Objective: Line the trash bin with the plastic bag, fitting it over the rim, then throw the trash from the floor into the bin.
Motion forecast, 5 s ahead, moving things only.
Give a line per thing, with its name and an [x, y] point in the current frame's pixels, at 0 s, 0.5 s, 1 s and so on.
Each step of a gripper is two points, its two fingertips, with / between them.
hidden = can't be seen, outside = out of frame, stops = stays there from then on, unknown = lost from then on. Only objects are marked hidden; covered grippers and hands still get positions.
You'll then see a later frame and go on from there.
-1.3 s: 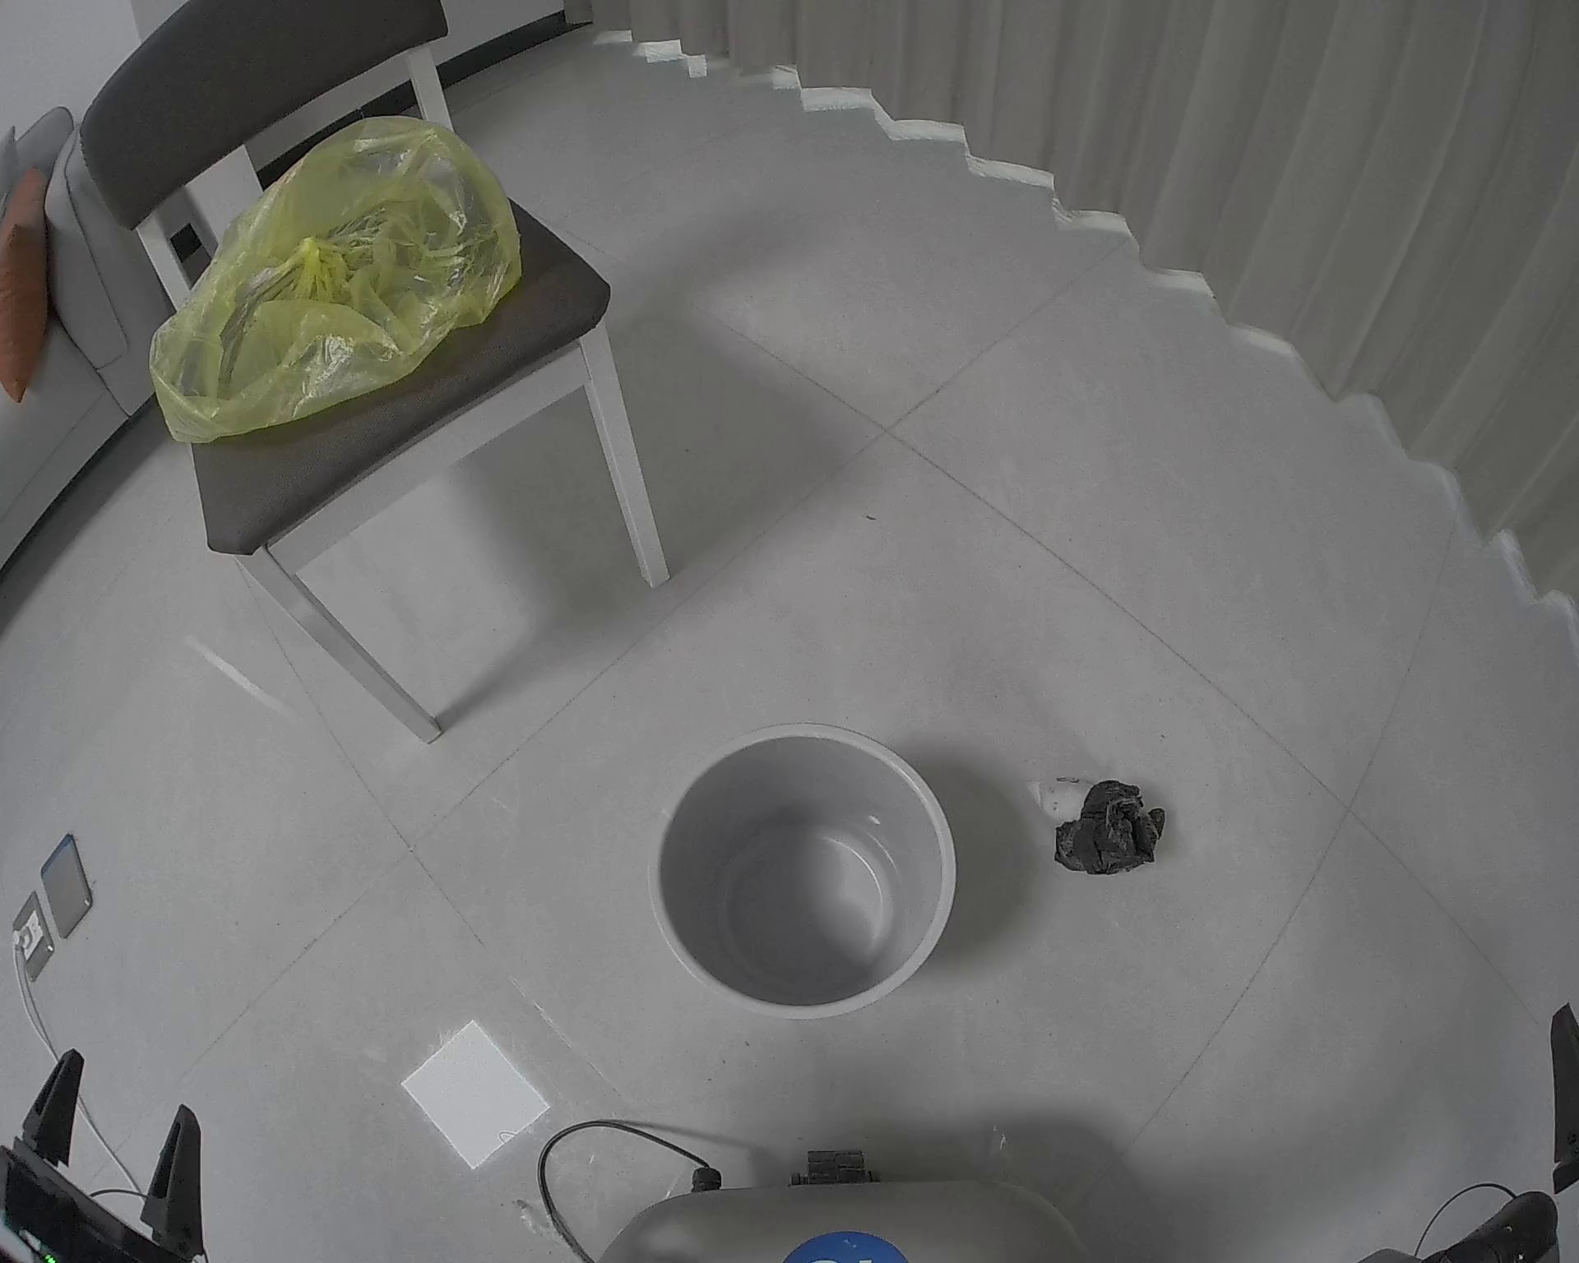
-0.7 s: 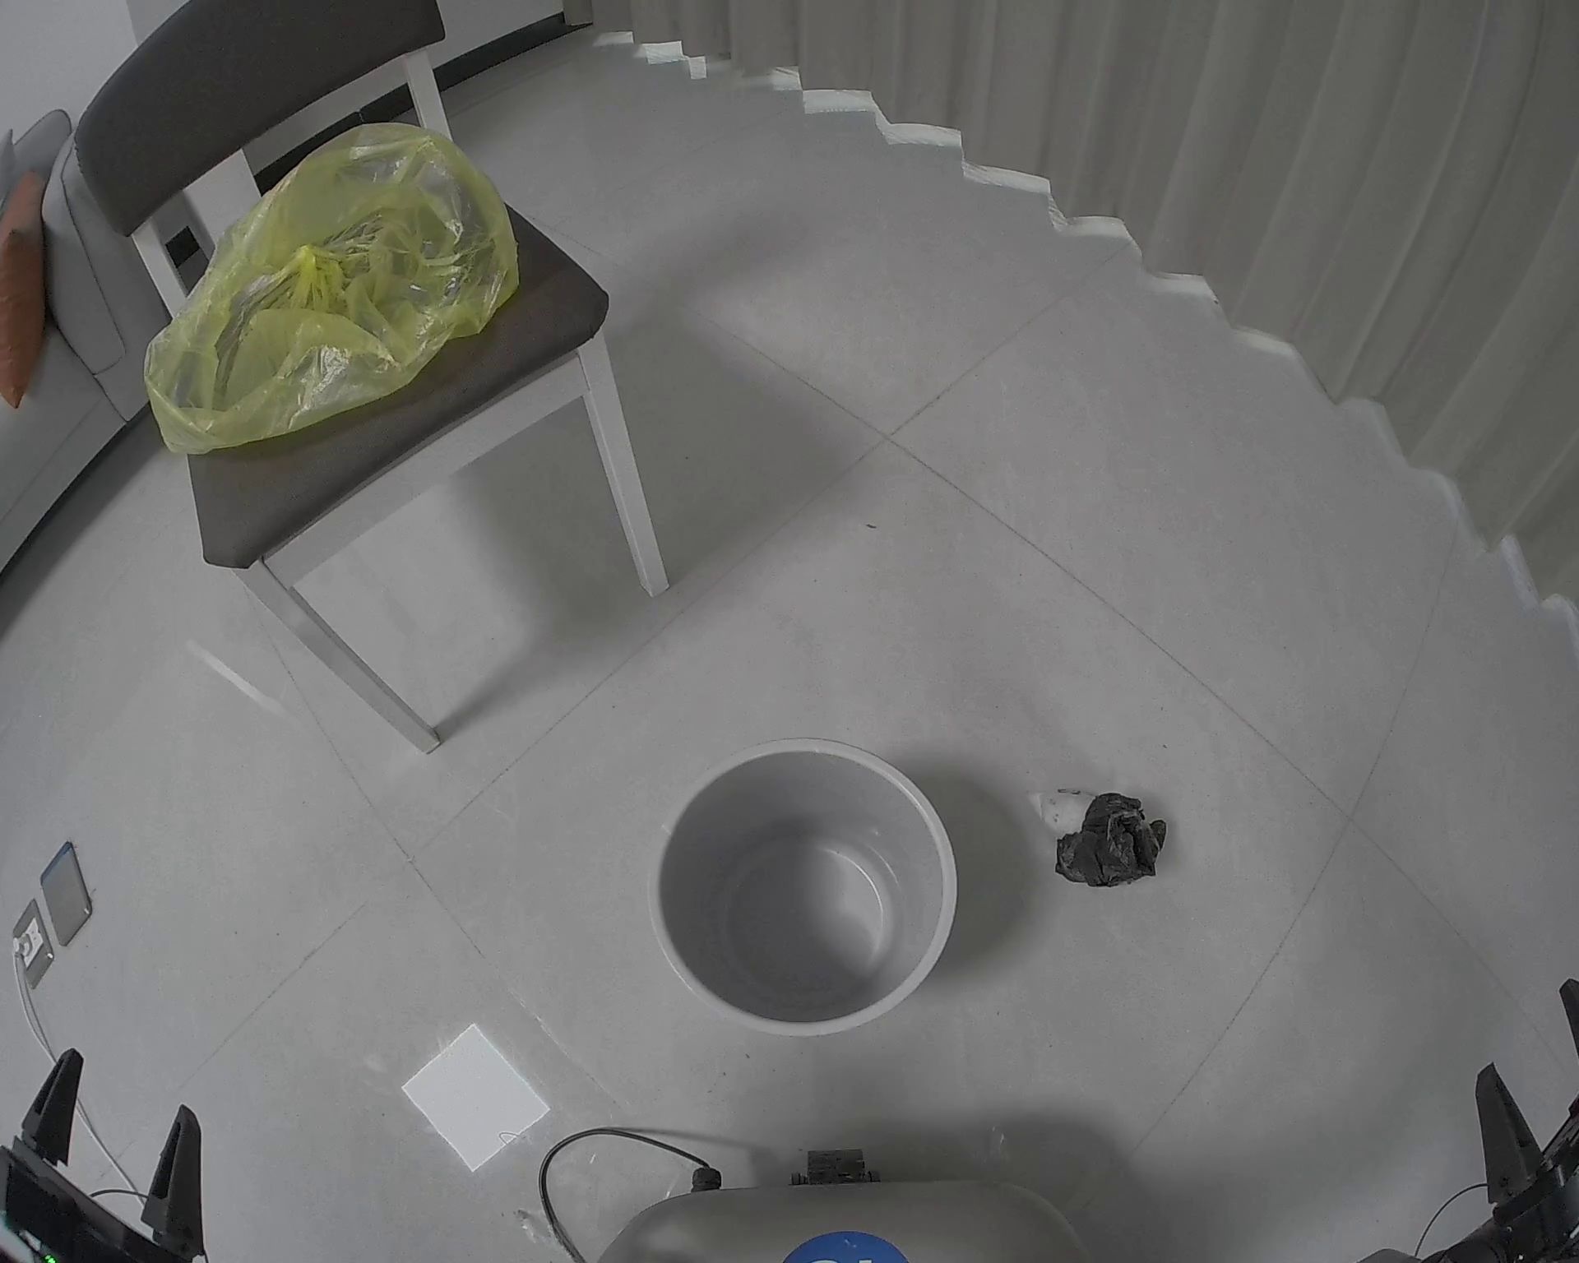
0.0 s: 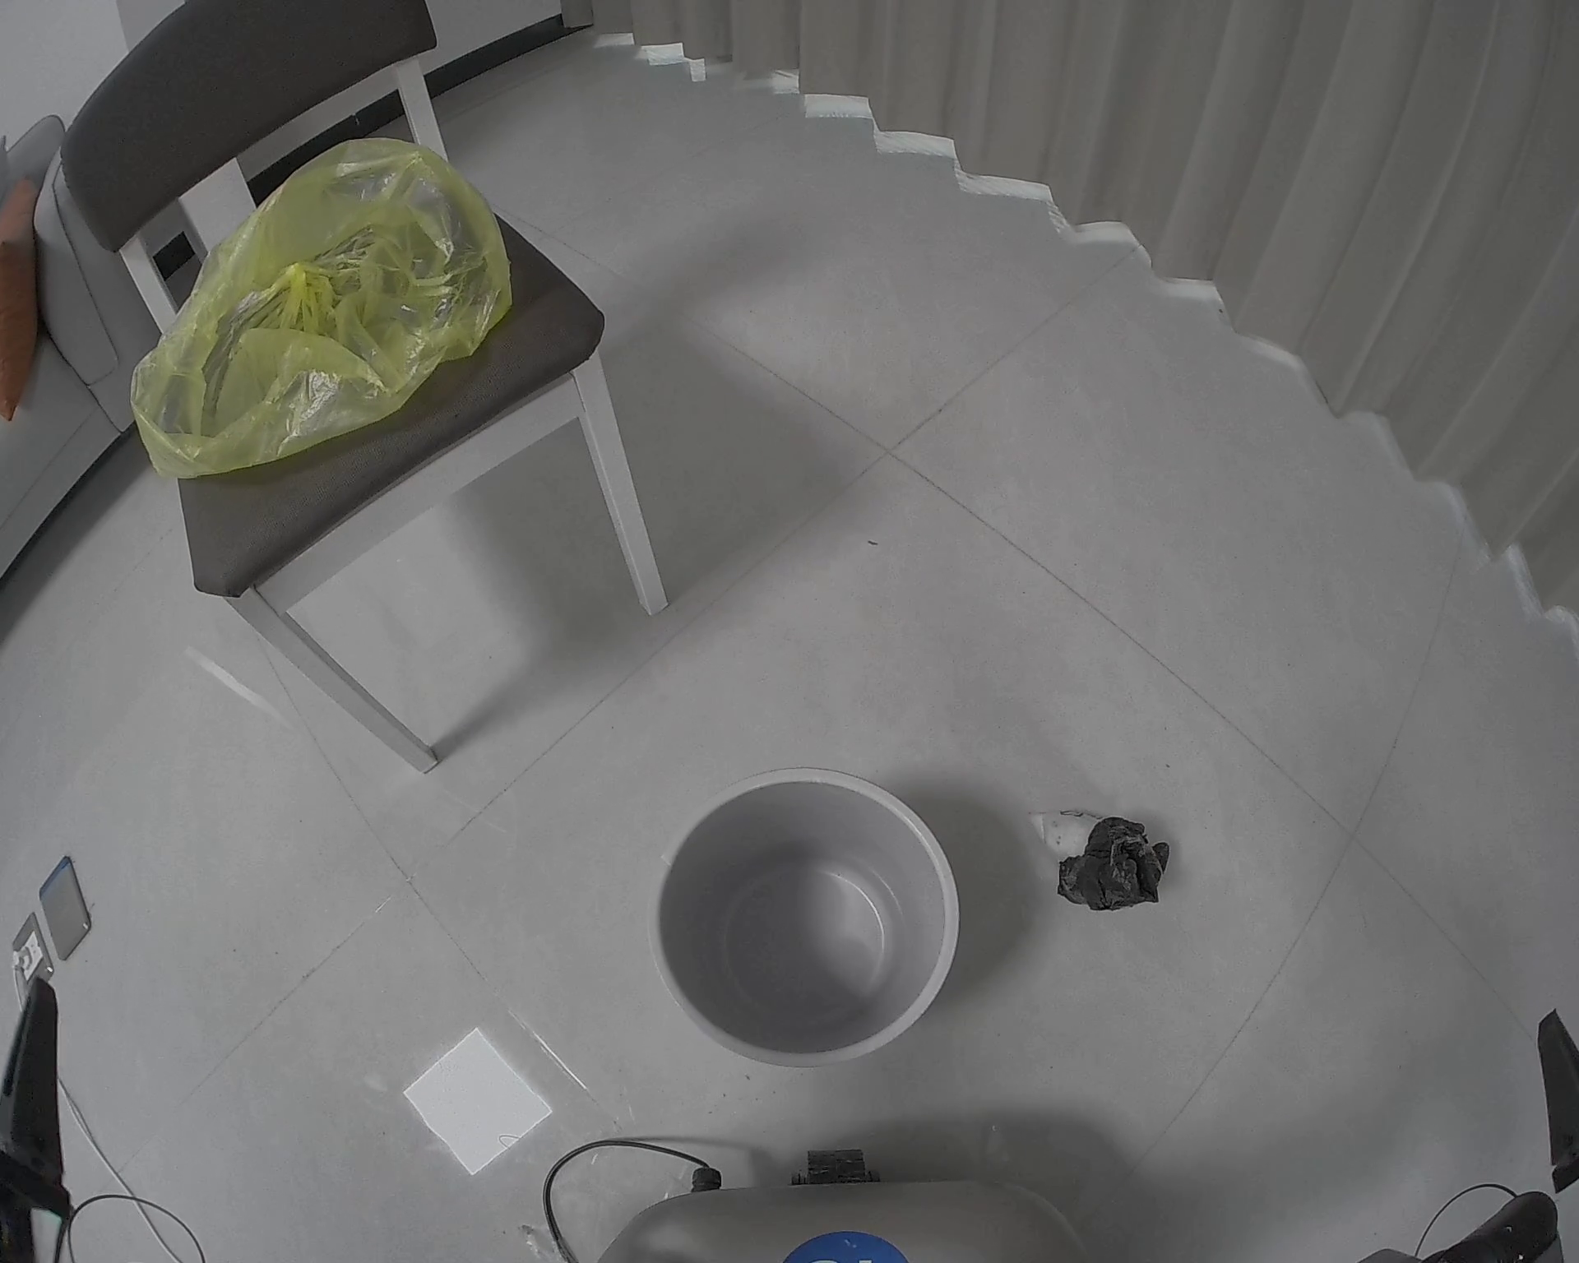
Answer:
yellow plastic bag: [321, 308] [321, 308] [321, 308] [321, 308] [321, 308] [326, 308] [372, 344] [419, 379] [469, 412] [530, 438] [592, 463]
robot's left gripper: outside/[59, 1003] outside/[62, 589] [45, 483]/[134, 410] [95, 478]/[173, 394] [125, 490]/[199, 409] [177, 441]/[181, 436] [187, 416]/[192, 413] [233, 296]/[238, 296] [336, 312]/[340, 319] [353, 469]/[353, 485] [320, 373]/[317, 392]
robot's right gripper: [1555, 1001]/outside outside outside outside outside outside outside [1577, 468]/outside [1480, 350]/[1524, 377] [1405, 353]/[1455, 378] [1284, 335]/[1337, 355]

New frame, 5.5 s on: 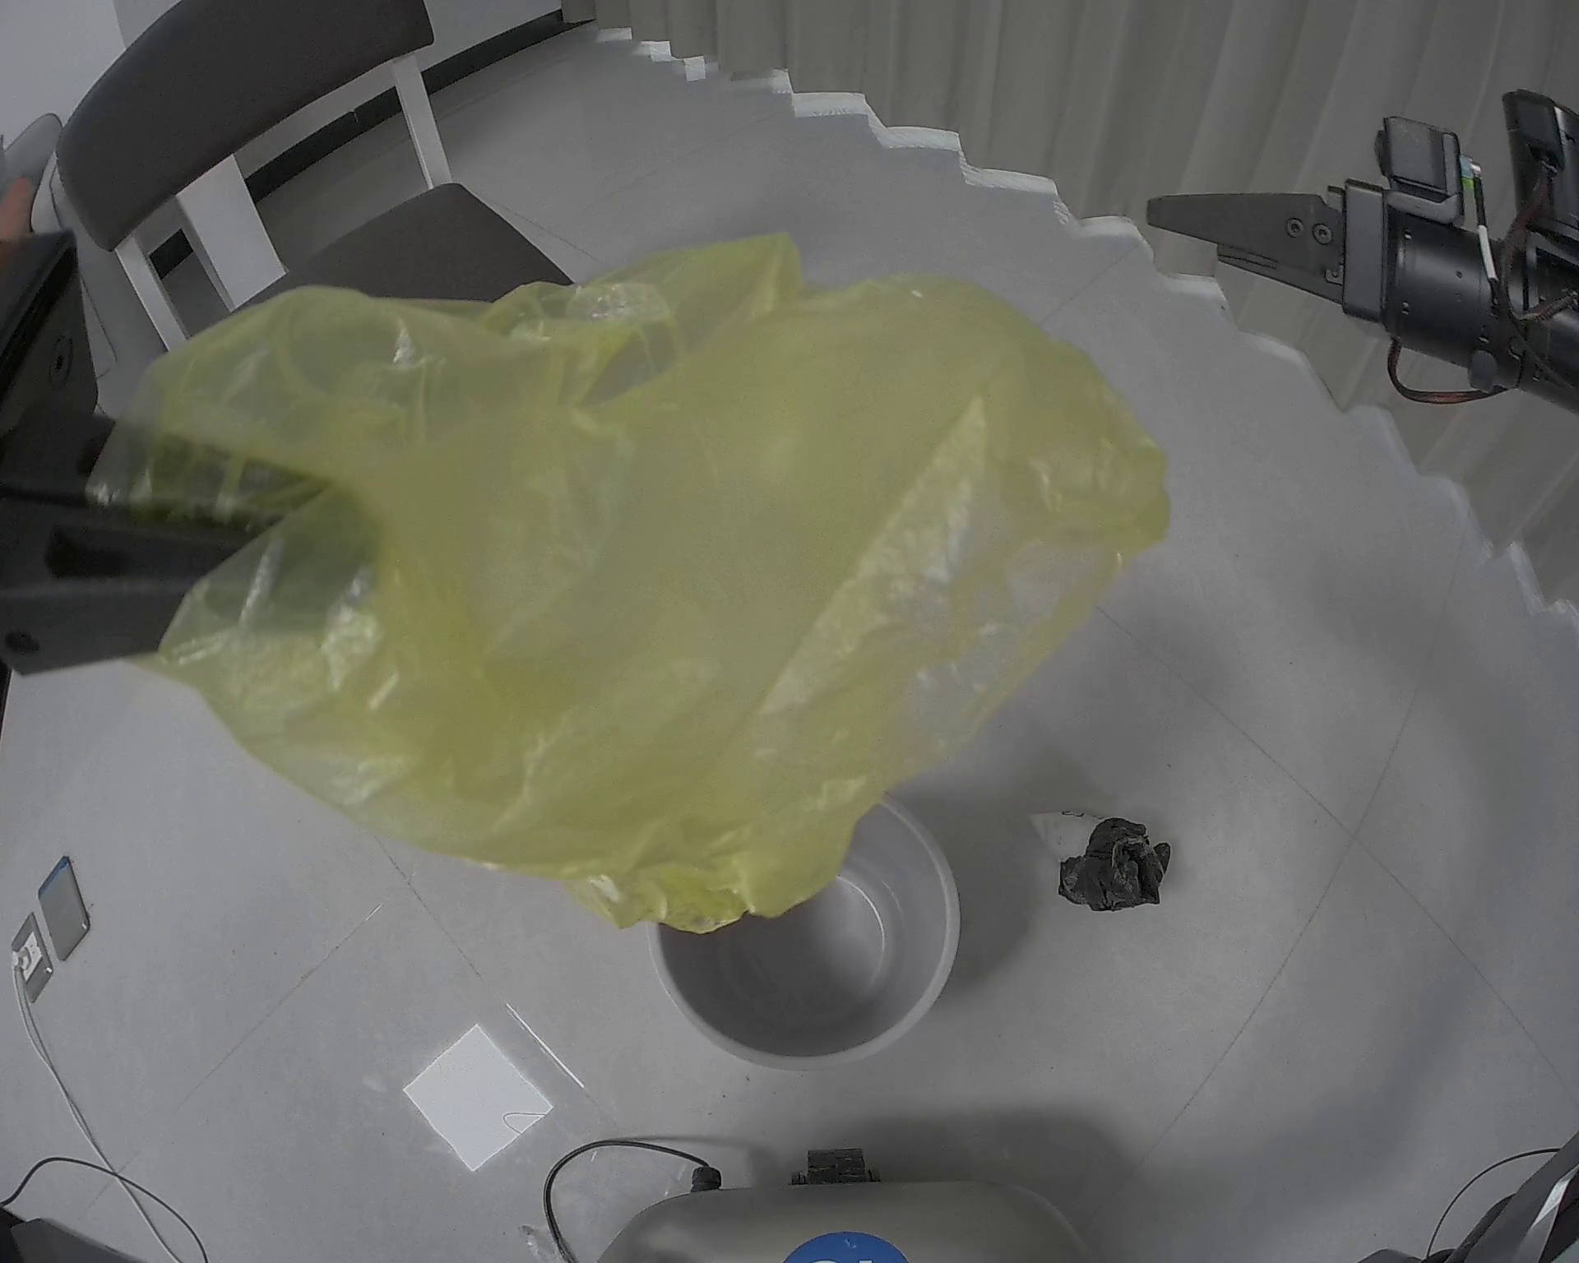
yellow plastic bag: [646, 567] [641, 592] [661, 592] [666, 572] [777, 518] [802, 676] [816, 746] [830, 816] [834, 846] [819, 861] [817, 831]
robot's left gripper: [310, 600]/[305, 631] [331, 574]/[326, 605] [357, 516]/[351, 548] [372, 461]/[368, 490] [464, 262]/[470, 266] [524, 681]/[532, 686] [571, 854]/[578, 857] [647, 899]/[654, 902] [653, 822]/[659, 823] [611, 872]/[616, 874] [625, 838]/[631, 839]
robot's right gripper: [1156, 199]/[1224, 242] [1005, 392]/[1088, 404] [922, 525]/[1013, 508] [969, 542]/[974, 541] [1011, 603]/[1015, 602] [1064, 712]/[1068, 710] [1045, 817]/[1050, 815] [1027, 841]/[1032, 840] [1016, 840]/[1020, 838] [1013, 825]/[1018, 822] [999, 797]/[1003, 795]

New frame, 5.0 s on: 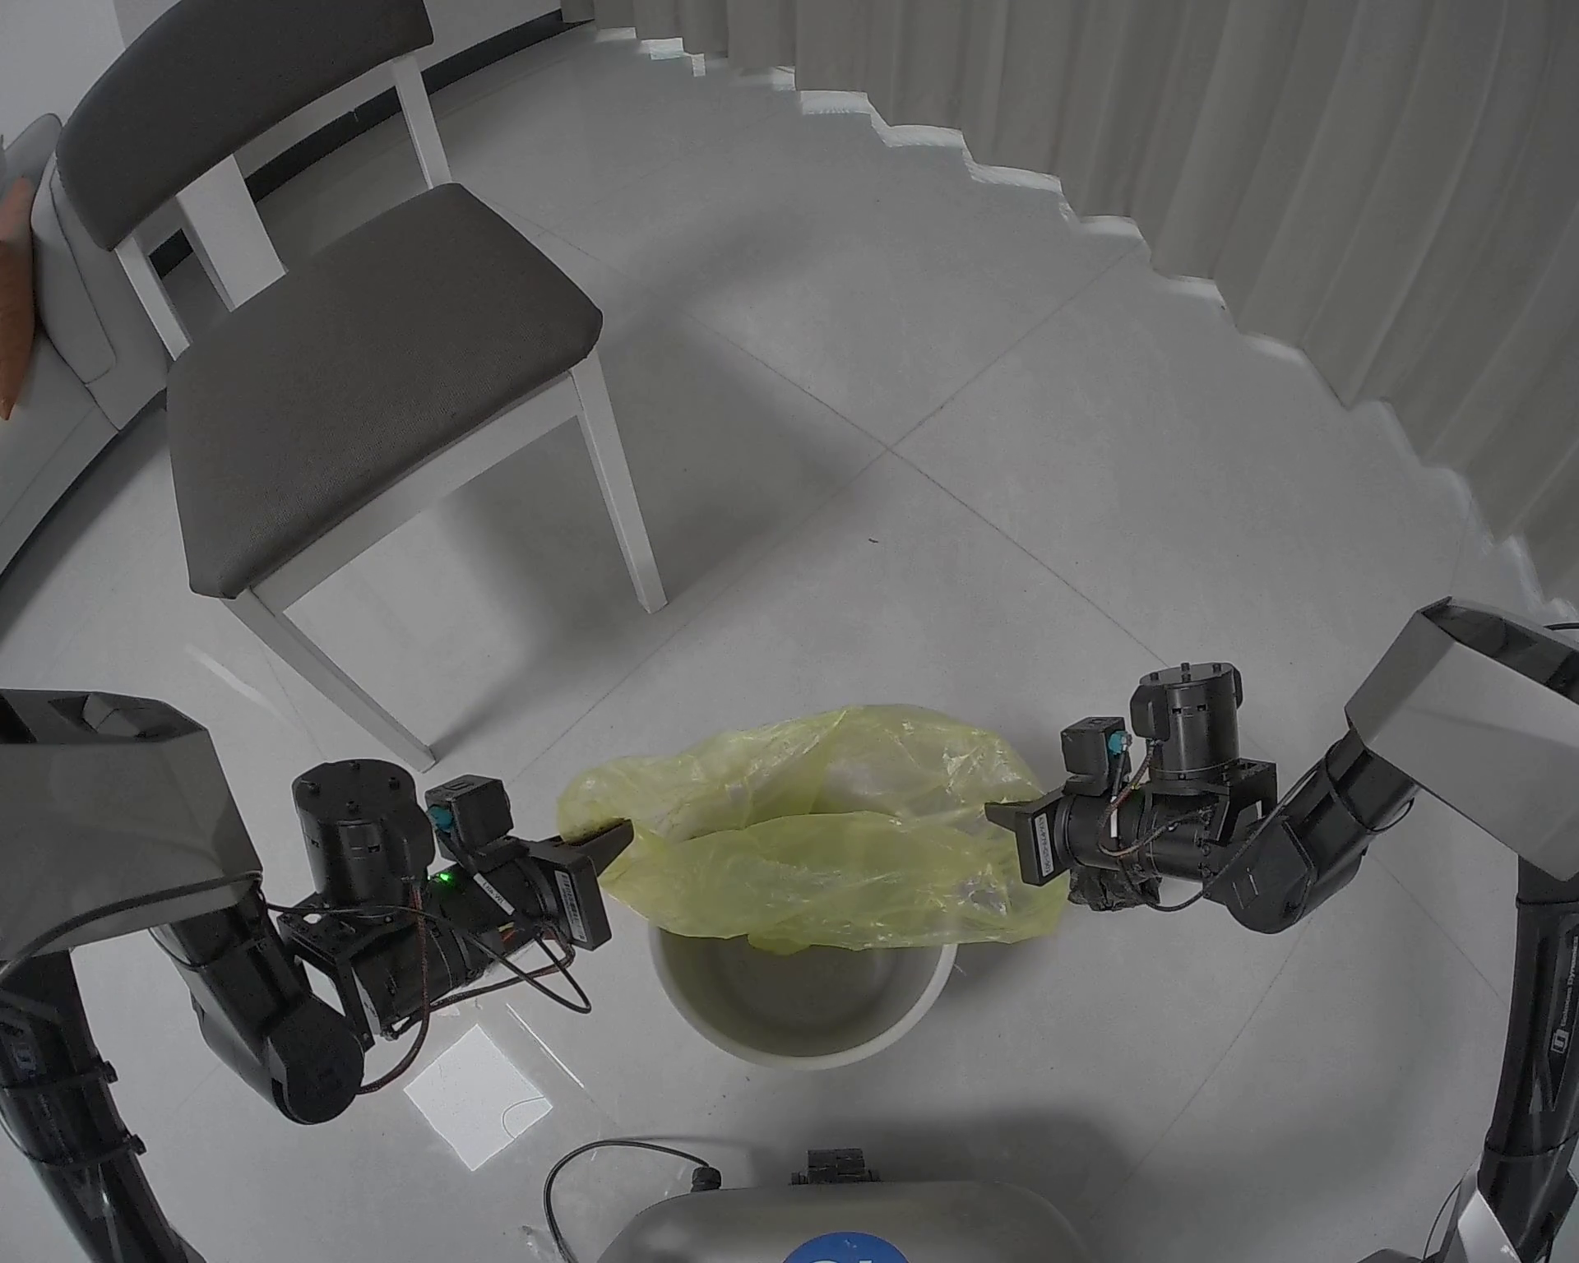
yellow plastic bag: [817, 831] [827, 826] [823, 831] [818, 835] [804, 851] [782, 877] [774, 887] [772, 890] [770, 893] [770, 900] [768, 913]
robot's left gripper: [625, 838]/[631, 839] [650, 833]/[656, 834] [630, 834]/[636, 835] [644, 822]/[650, 823] [585, 836]/[590, 836] [579, 849]/[620, 854] [511, 920]/[613, 936] [489, 897]/[593, 917] [447, 827]/[552, 854] [432, 798]/[536, 825] [423, 807]/[526, 834]
robot's right gripper: [999, 797]/[1003, 795] [1025, 791]/[1030, 789] [976, 803]/[1058, 767] [1005, 767]/[1091, 728] [1010, 776]/[1094, 732] [1009, 785]/[1093, 738] [953, 823]/[1039, 764] [877, 917]/[961, 835] [845, 1008]/[916, 911] [842, 977]/[846, 970] [816, 1055]/[819, 1049]

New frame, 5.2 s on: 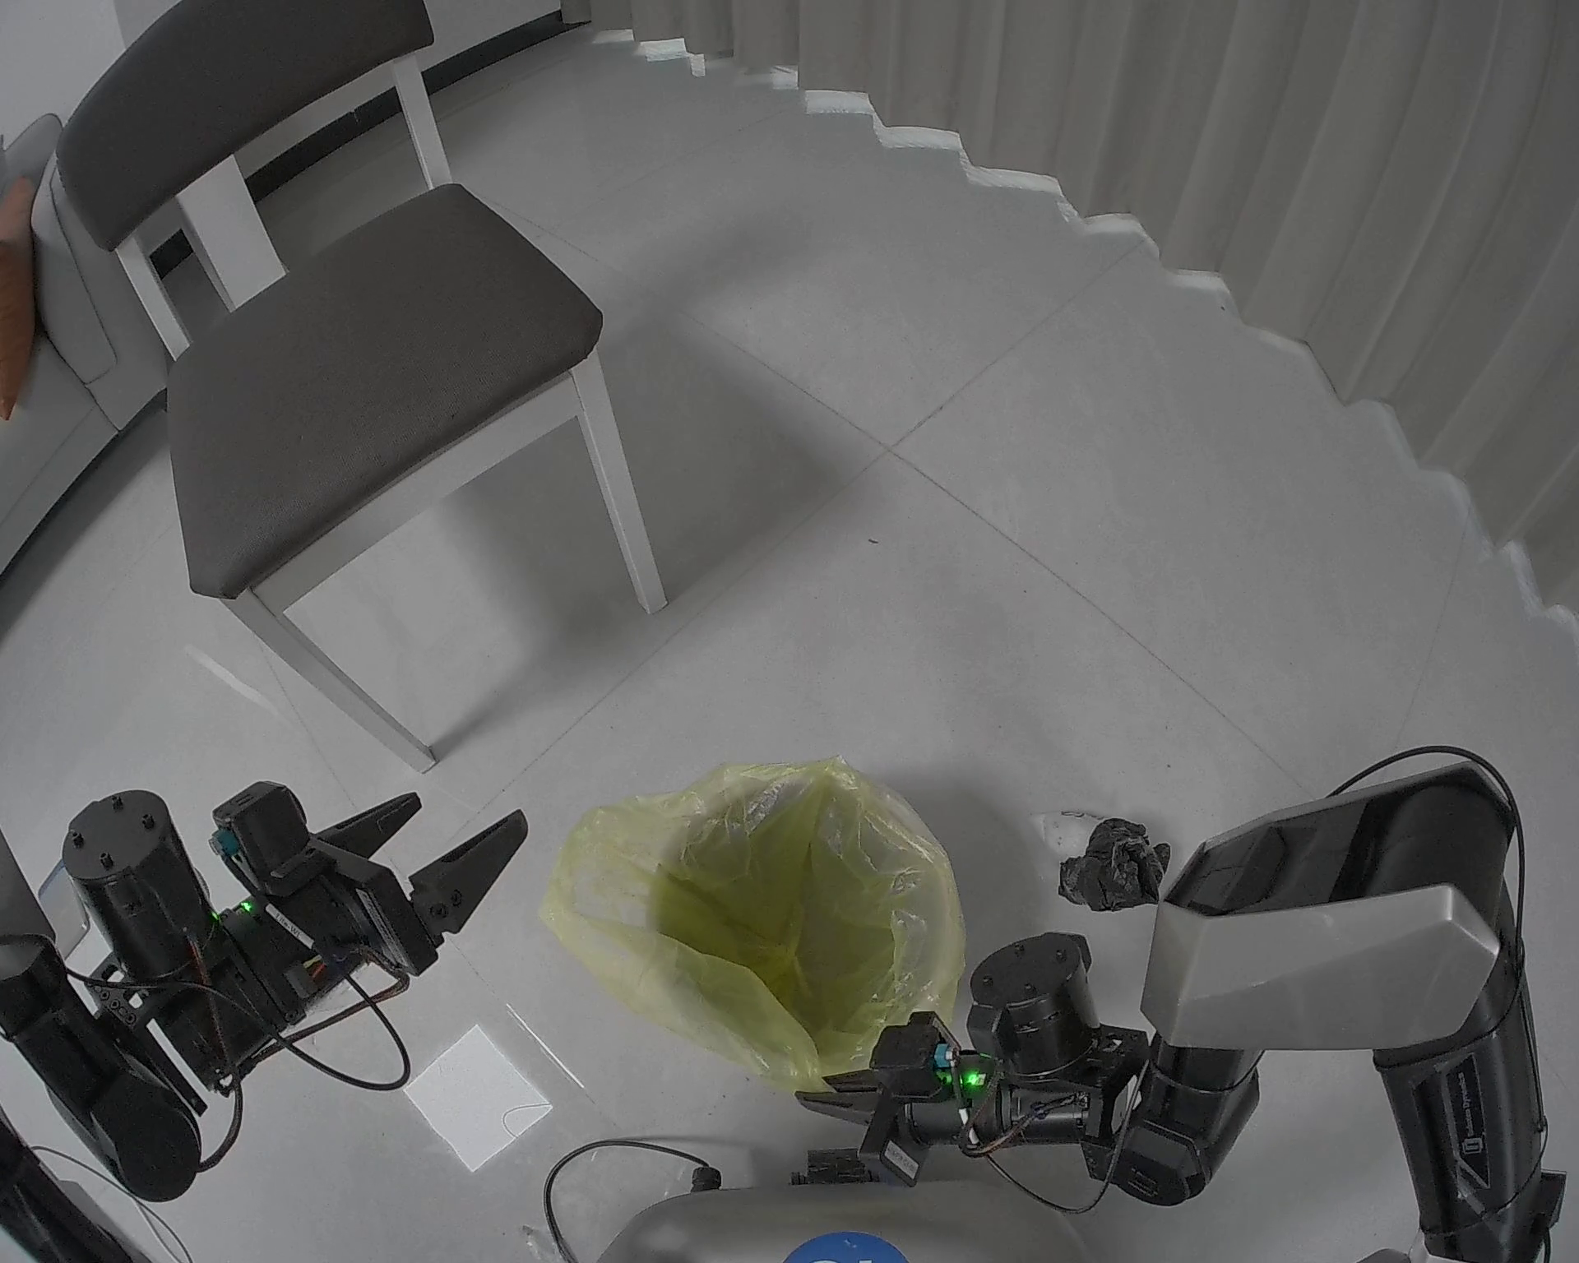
yellow plastic bag: [767, 918] [773, 932] [777, 945] stops
robot's left gripper: [418, 812]/[521, 838] [416, 821]/[519, 847] [426, 818]/[529, 845] [507, 830]/[619, 867] [559, 884]/[675, 928] [631, 980]/[744, 1034] [625, 1010]/[728, 1077] [600, 1005]/[706, 1064] [628, 933]/[737, 982] [564, 955]/[667, 1012] [519, 980]/[620, 1030]
robot's right gripper: [806, 1079]/[809, 1074] [787, 1130]/[790, 1125] [766, 1156]/[802, 1076] [744, 1165]/[796, 1049] [750, 1191]/[799, 1061] [894, 1023]/[972, 881] [1168, 712]/[1251, 637] [1209, 679]/[1287, 611] [1200, 690]/[1278, 626] [1191, 712]/[1269, 648] [1202, 712]/[1279, 657]

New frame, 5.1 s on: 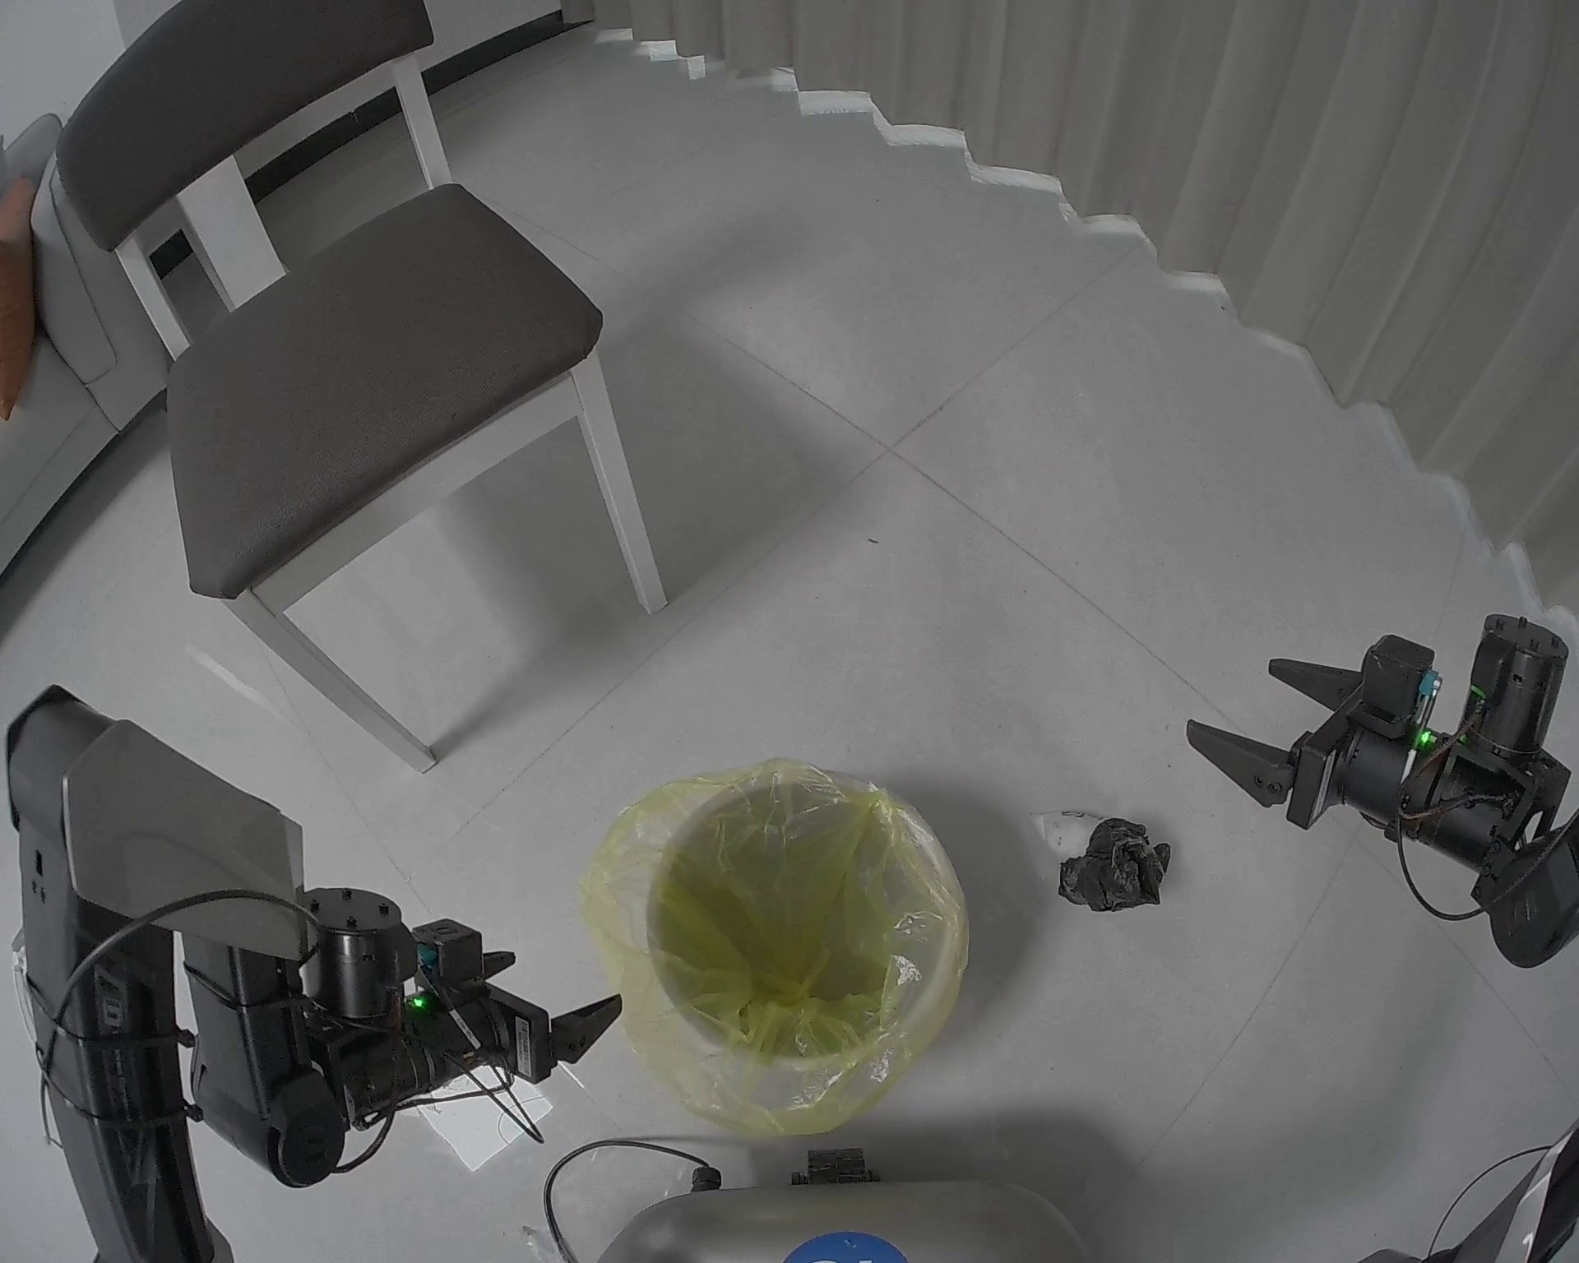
crumpled black and white trash: [1105, 858] [1105, 858] [1105, 858] [1105, 858] [1105, 858] [1105, 858] [1105, 858] [1109, 837] [1116, 801] [1063, 753] [931, 785]
robot's left gripper: [516, 968]/[617, 1015] [517, 873]/[619, 909] [548, 862]/[645, 892] [559, 878]/[654, 905] [527, 856]/[624, 871] [509, 824]/[610, 845] [478, 806]/[583, 829] [469, 825]/[576, 850] [471, 823]/[579, 849] [451, 819]/[557, 842] [451, 817]/[557, 840]
robot's right gripper: [1202, 715]/[1279, 662] [1192, 735]/[1268, 689] [1189, 744]/[1265, 697] [1189, 749]/[1265, 701] [1168, 776]/[1243, 735] [1140, 803]/[1209, 767] [1119, 834]/[1182, 794] [1099, 854]/[1142, 824] [1132, 829]/[1136, 826] [1129, 692]/[1133, 688] [967, 707]/[971, 699]

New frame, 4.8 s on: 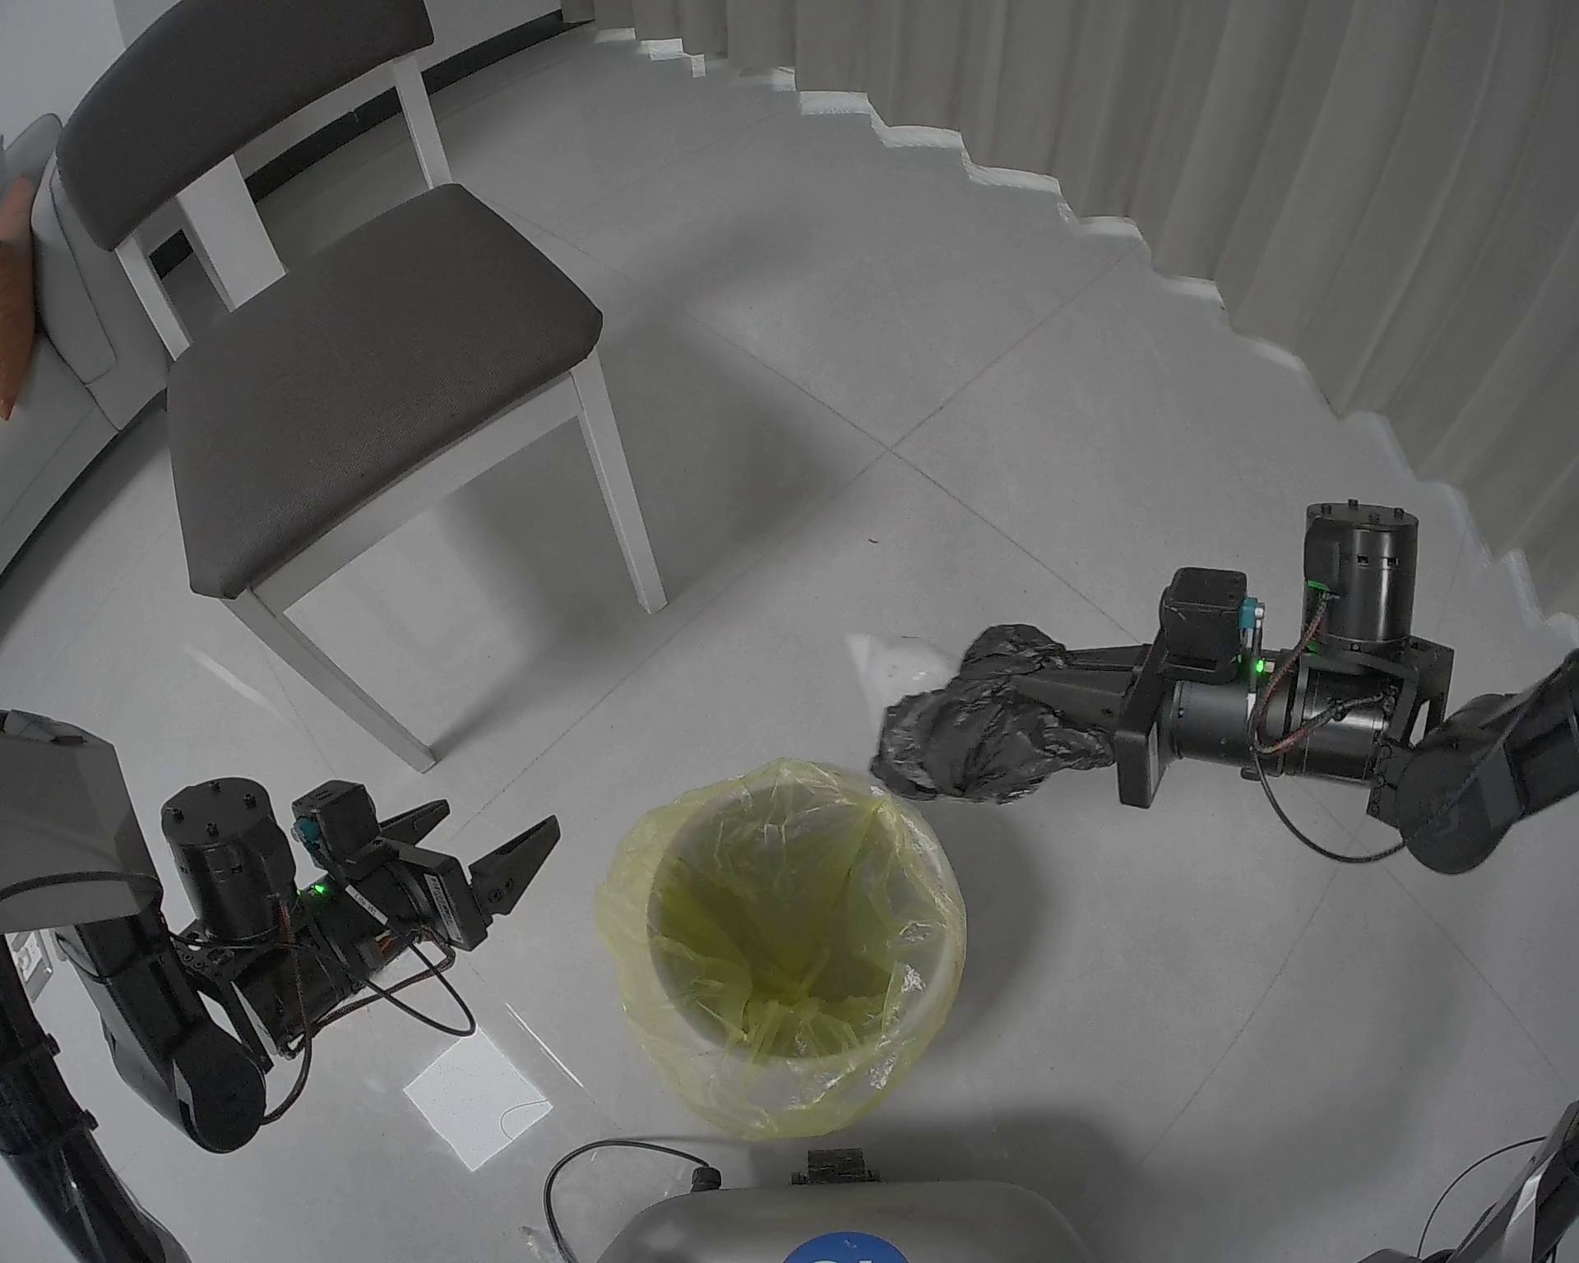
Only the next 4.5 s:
crumpled black and white trash: [977, 713] [861, 893] [827, 948] [814, 983] [833, 972] [813, 953] [794, 957] [815, 934] stops
robot's left gripper: [450, 817]/[556, 840] [450, 821]/[556, 843] [447, 824]/[553, 846] [454, 834]/[559, 855] [456, 836]/[561, 857] [456, 837]/[561, 858] [459, 842]/[563, 862] [459, 844]/[563, 864] [466, 853]/[571, 875] [478, 879]/[584, 907]
robot's right gripper: [1026, 662]/[1030, 655] [896, 842]/[900, 833] [833, 941]/[836, 933] [826, 944]/[829, 937] [875, 947]/[878, 941] [825, 909]/[828, 903] [794, 934]/[797, 928] [770, 966]/[818, 870] [820, 883]/[877, 788] [979, 730]/[1062, 664]

